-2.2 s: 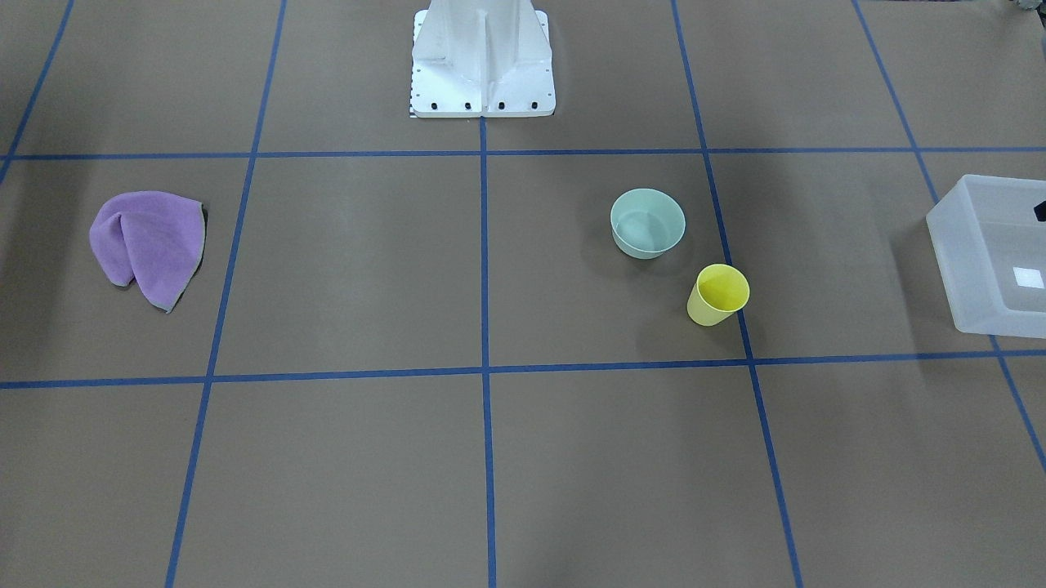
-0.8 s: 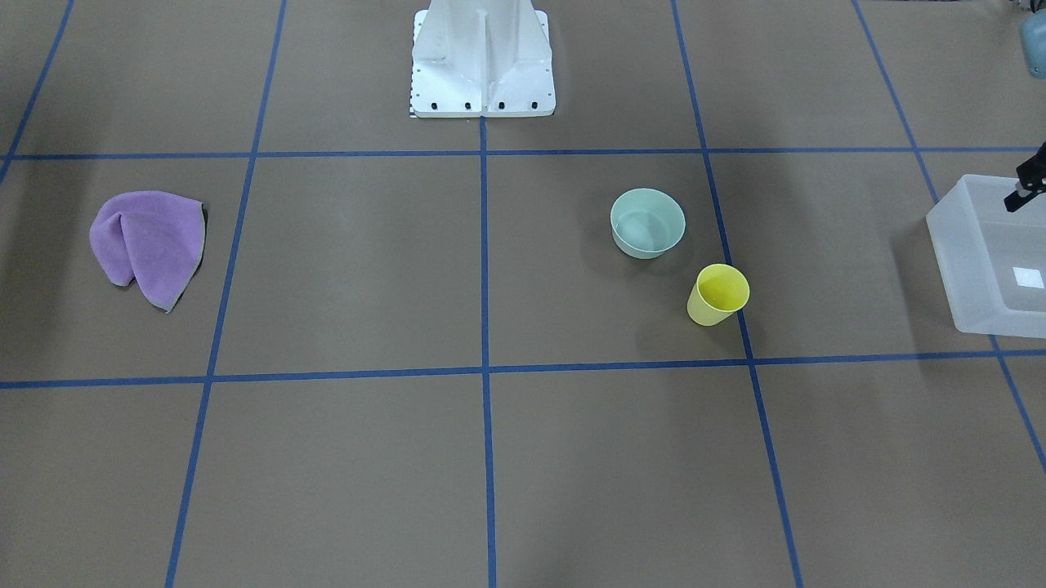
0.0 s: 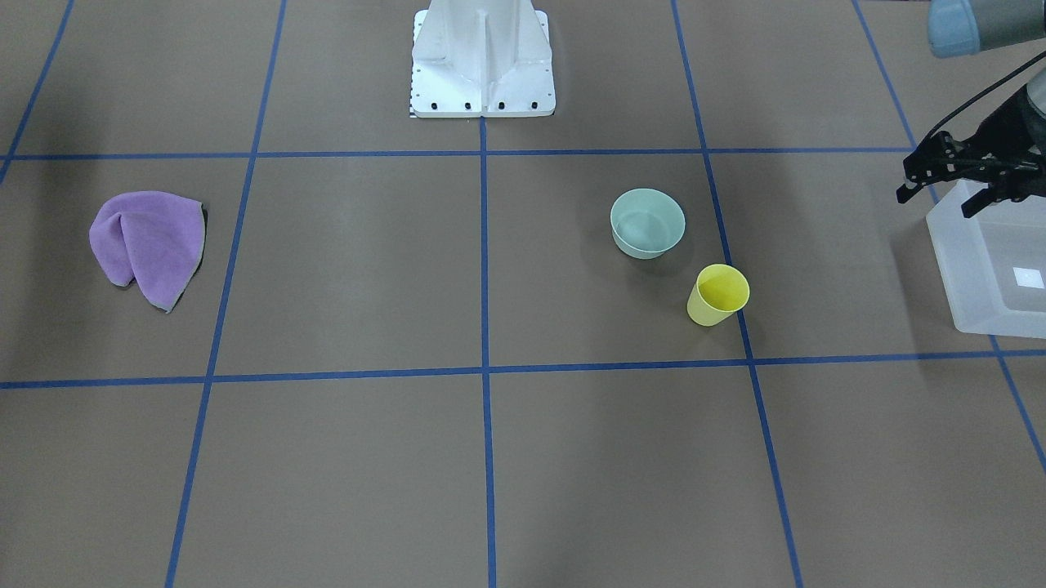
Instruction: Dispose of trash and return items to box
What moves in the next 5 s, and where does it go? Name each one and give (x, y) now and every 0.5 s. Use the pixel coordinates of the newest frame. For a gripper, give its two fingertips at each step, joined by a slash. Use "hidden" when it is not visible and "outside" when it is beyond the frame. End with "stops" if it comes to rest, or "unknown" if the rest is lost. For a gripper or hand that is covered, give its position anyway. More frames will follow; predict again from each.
robot's left gripper: (964, 211)/(903, 198) (927, 209)/(867, 198) (899, 209)/(841, 199) (846, 207)/(790, 199) (759, 199)/(705, 194) (722, 210)/(673, 207) (706, 220)/(663, 218) stops
robot's right gripper: outside (33, 220)/outside (111, 226)/(50, 221) (150, 235)/(94, 230) (147, 233)/(126, 232) (34, 208)/(34, 208) outside (55, 201)/(20, 198) (141, 231)/(81, 228) (164, 239)/(112, 236) (162, 239)/(129, 237)

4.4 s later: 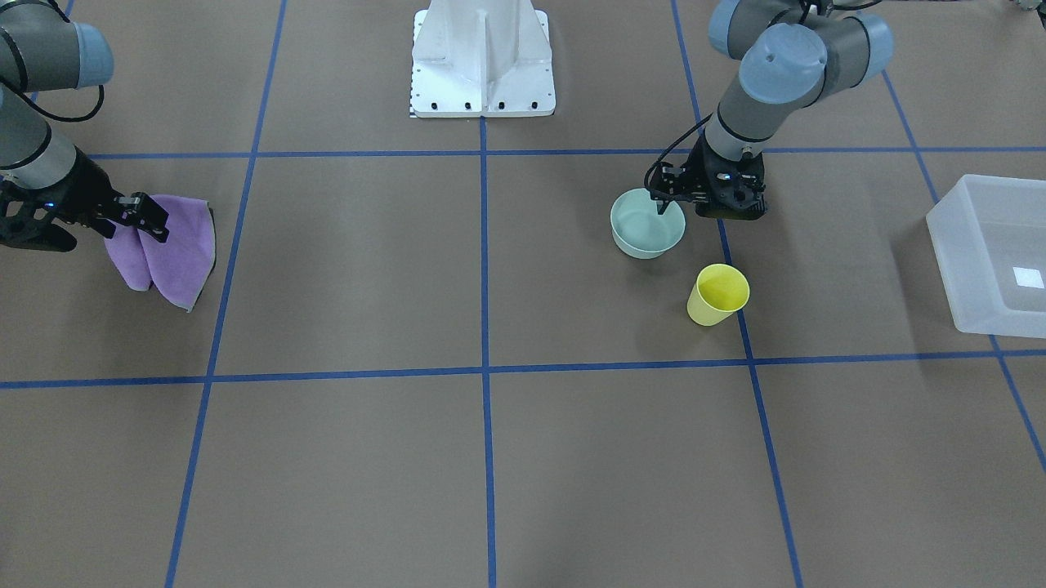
purple cloth: (162, 247) (138, 238) (115, 229) (96, 222) hidden hidden hidden hidden hidden hidden hidden
mint green bowl: (647, 224) (647, 224) (647, 224) (646, 222) (642, 214) (638, 206) (734, 218) (865, 237) (996, 256) (1025, 263) (1042, 272)
robot's left gripper: (707, 215)/(663, 213) (707, 213)/(663, 211) (707, 214)/(663, 213) (703, 216)/(661, 216) (698, 220)/(665, 221) (671, 212)/(670, 212) (705, 201)/(704, 201) (852, 220)/(850, 219) outside outside outside
robot's right gripper: (163, 239)/(110, 236) (163, 239)/(125, 236) (140, 226)/(138, 226) (37, 200)/(34, 200) outside outside outside outside outside outside outside

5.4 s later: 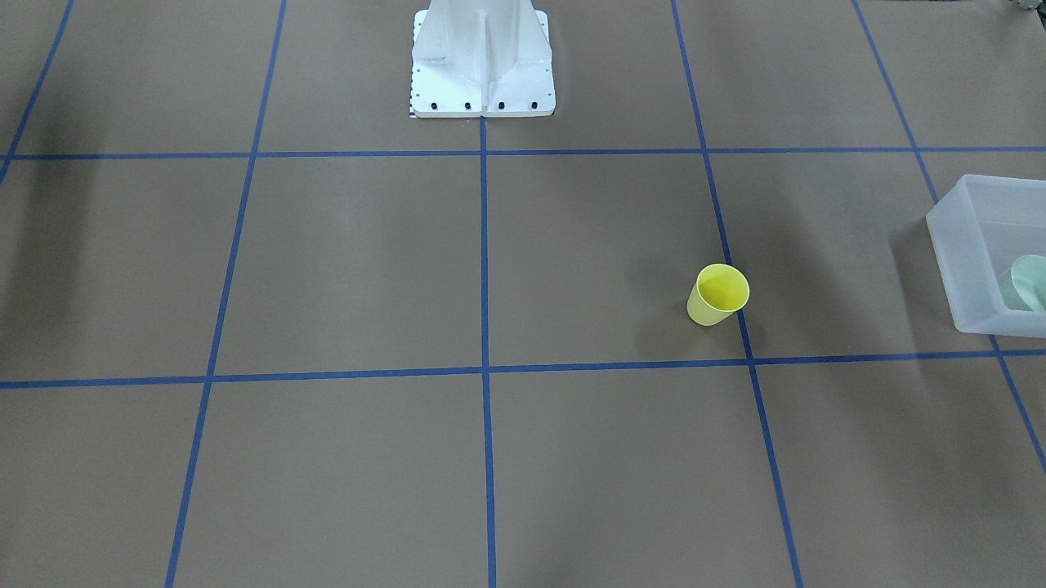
robot's left gripper: outside outside (885, 259)/(828, 259) (802, 254)/(746, 256) (792, 279)/(736, 283) (774, 286)/(722, 290) (756, 291)/(729, 294) (760, 287)/(758, 287) (981, 289)/(979, 289) outside outside

